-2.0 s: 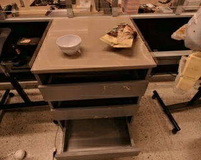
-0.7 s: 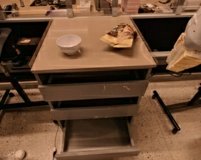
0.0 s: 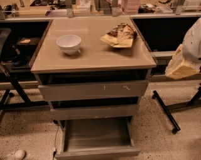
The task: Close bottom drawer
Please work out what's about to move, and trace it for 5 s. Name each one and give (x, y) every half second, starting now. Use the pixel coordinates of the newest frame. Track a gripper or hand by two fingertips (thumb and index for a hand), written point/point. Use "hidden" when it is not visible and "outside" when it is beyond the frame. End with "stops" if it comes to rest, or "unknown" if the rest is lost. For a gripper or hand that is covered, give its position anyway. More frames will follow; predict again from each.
robot gripper with yellow fingers: (166, 76)/(166, 71) (149, 101)/(149, 96) (139, 117)/(140, 112) (133, 127)/(134, 122) (127, 137)/(128, 133) (122, 143)/(122, 140) (117, 149)/(117, 146) (115, 151)/(115, 148) (115, 155)/(114, 153) (115, 159)/(113, 158) (111, 159)/(109, 158)

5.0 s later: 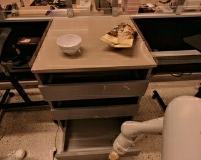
grey wooden drawer: (98, 138) (98, 138) (98, 138) (97, 136) (97, 133) (97, 133) (97, 132) (97, 130) (97, 129) (97, 127) (97, 124)
robot gripper with yellow fingers: (111, 159)/(109, 158) (107, 159)/(106, 159) (108, 159)/(106, 159) (109, 159)/(108, 159) (111, 159)/(109, 158) (109, 158)/(108, 157) (109, 153)/(107, 151) (108, 151)/(107, 149) (108, 150)/(107, 148) (108, 148)/(107, 146) (109, 144)/(108, 141)

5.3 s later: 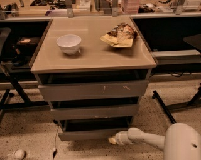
grey wooden drawer: (96, 122) (96, 122) (96, 122) (96, 122) (96, 120) (96, 118) stops
robot gripper with yellow fingers: (110, 142)/(109, 139) (109, 141)/(109, 138) (110, 140)/(109, 137) (112, 138)/(111, 135) (113, 134)/(112, 132) (113, 131)/(112, 129) (112, 130)/(112, 128) (124, 131)/(124, 128) (136, 132)/(136, 128) (148, 124)/(148, 120) (152, 120)/(153, 117)
human hand: outside outside outside (1, 120)/(2, 123) (1, 115)/(3, 118) outside outside outside outside outside outside

